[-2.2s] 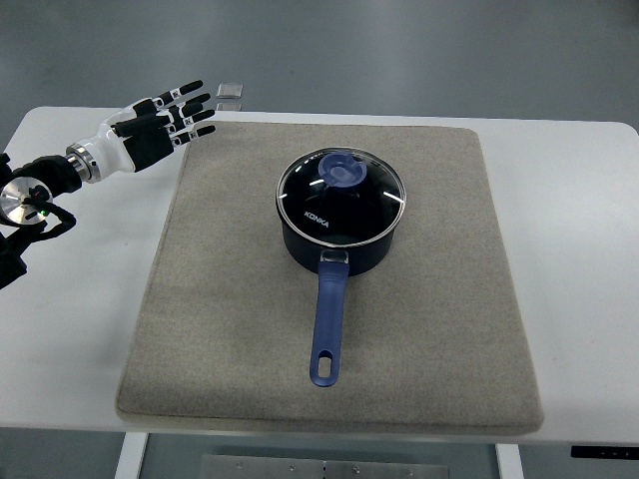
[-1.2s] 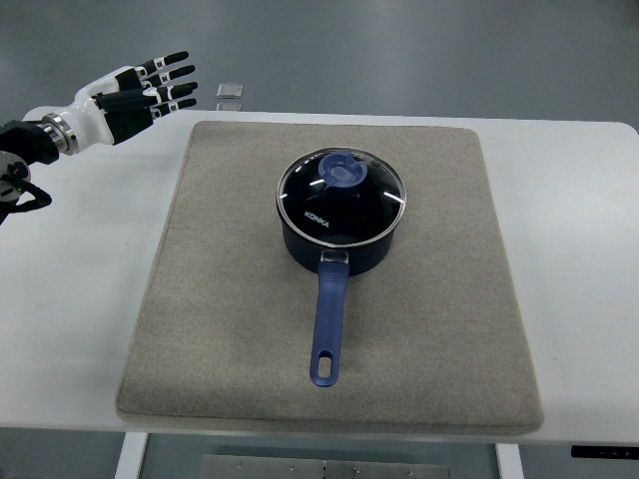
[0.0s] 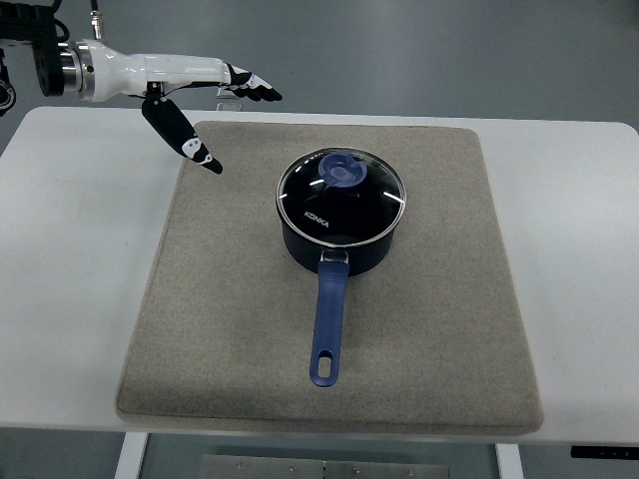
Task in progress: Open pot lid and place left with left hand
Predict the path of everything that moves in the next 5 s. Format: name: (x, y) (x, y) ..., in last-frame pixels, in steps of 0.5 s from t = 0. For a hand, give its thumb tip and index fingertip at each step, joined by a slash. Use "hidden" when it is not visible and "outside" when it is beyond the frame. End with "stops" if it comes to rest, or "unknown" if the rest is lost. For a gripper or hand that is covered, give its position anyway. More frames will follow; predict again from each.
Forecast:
left robot hand: (221, 172)/(282, 98) (266, 179)/(342, 120) (302, 191)/(377, 143) (316, 196)/(390, 153) (321, 197)/(387, 161) (323, 196)/(378, 170) (326, 194)/(370, 174) (326, 194)/(368, 174) (323, 193)/(365, 173) (321, 191)/(363, 170) (319, 186)/(362, 165)

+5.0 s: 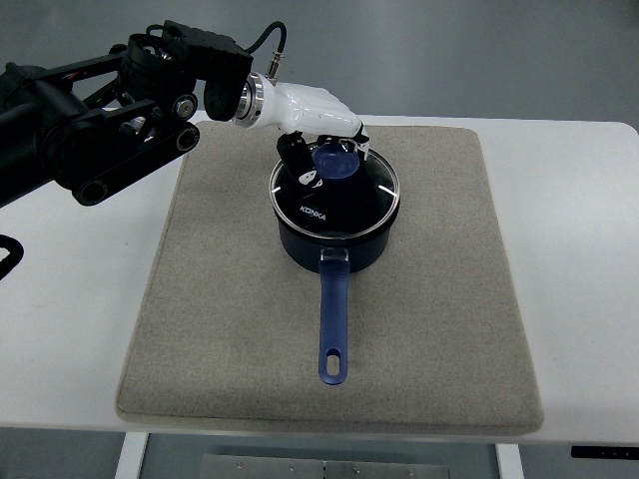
glass lid with blue knob: (334, 189) (274, 176) (213, 163) (183, 170) (200, 195) (212, 197) (215, 201) stops
left robot hand: (321, 187)/(363, 166) (262, 173)/(299, 152) (204, 160)/(235, 139) (177, 168)/(203, 147) (194, 194)/(219, 174) (207, 197)/(231, 176) (210, 201)/(234, 180) (202, 204)/(241, 153) (200, 166)/(223, 92) (187, 119)/(189, 56) (173, 101)/(177, 54)

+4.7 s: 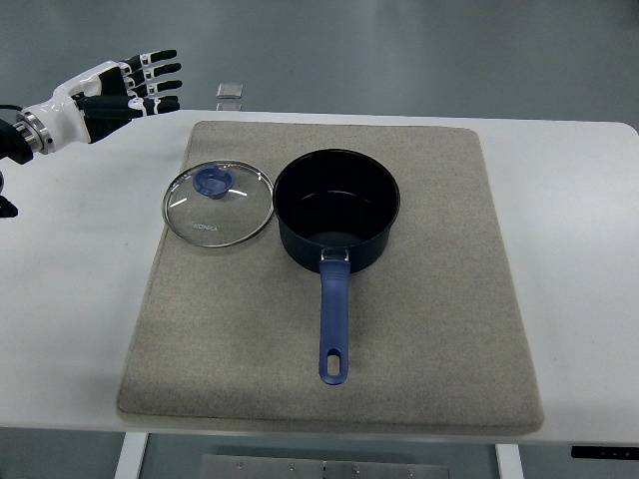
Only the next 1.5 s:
left robot hand: (179, 106)/(177, 53) (170, 99)/(177, 55) (168, 95)/(178, 60) (174, 97)/(178, 66)

